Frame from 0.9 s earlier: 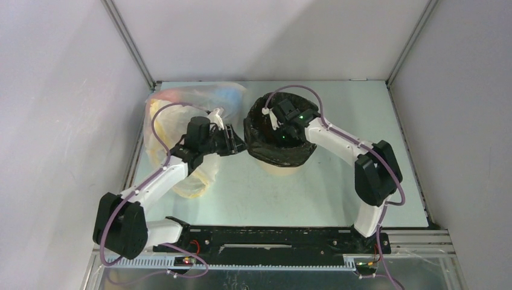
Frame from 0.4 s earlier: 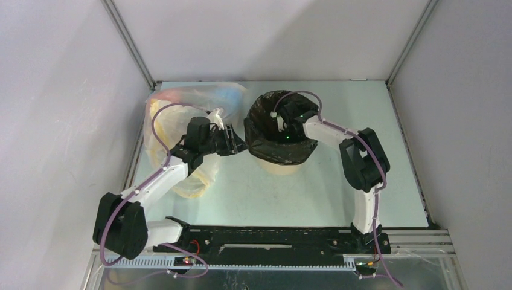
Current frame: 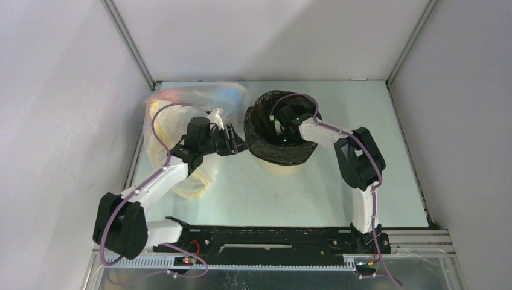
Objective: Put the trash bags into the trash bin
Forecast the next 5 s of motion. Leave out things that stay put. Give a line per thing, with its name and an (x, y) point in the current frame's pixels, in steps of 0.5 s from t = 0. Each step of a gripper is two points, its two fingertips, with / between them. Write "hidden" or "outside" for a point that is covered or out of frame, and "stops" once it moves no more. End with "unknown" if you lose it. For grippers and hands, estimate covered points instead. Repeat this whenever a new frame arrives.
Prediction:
black trash bag: (281, 128) (281, 128) (282, 129) (282, 131) (281, 131) (282, 130) (282, 130) (282, 130) (282, 112) (282, 107) (282, 107)
cream trash bin: (281, 133) (281, 133) (282, 134) (282, 135) (282, 135) (282, 135) (282, 135) (282, 135) (282, 121) (282, 115) (282, 115)
robot's left gripper: (241, 147)/(249, 146) (242, 147)/(249, 146) (244, 146)/(251, 145) (244, 149)/(252, 148) (242, 147)/(250, 145) (234, 144)/(244, 144) (234, 151)/(248, 155) (245, 161)/(261, 167) (250, 142)/(267, 144) (224, 142)/(243, 142) (199, 151)/(218, 147)
robot's right gripper: (284, 159)/(284, 159) (282, 152)/(282, 152) (274, 166)/(274, 166) (274, 171)/(274, 171) (284, 147)/(284, 147) (288, 121)/(293, 118) (300, 156)/(321, 142) (293, 171)/(312, 161) (285, 149)/(304, 142) (304, 135)/(325, 131) (329, 148)/(351, 150)

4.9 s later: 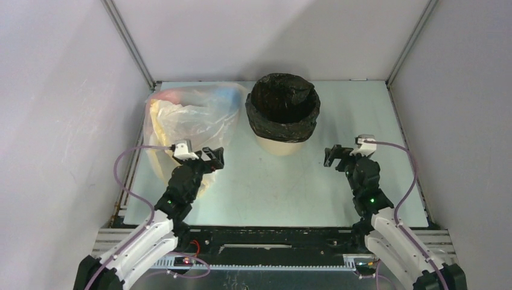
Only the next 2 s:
robot's left gripper: (201, 151)/(221, 147) (185, 154)/(206, 149) (164, 156)/(186, 148) (168, 150)/(190, 146) (166, 143)/(188, 138)
robot's right gripper: (326, 148)/(348, 150) (340, 148)/(364, 150) (343, 145)/(365, 148) (341, 140)/(363, 141) (340, 140)/(362, 141)

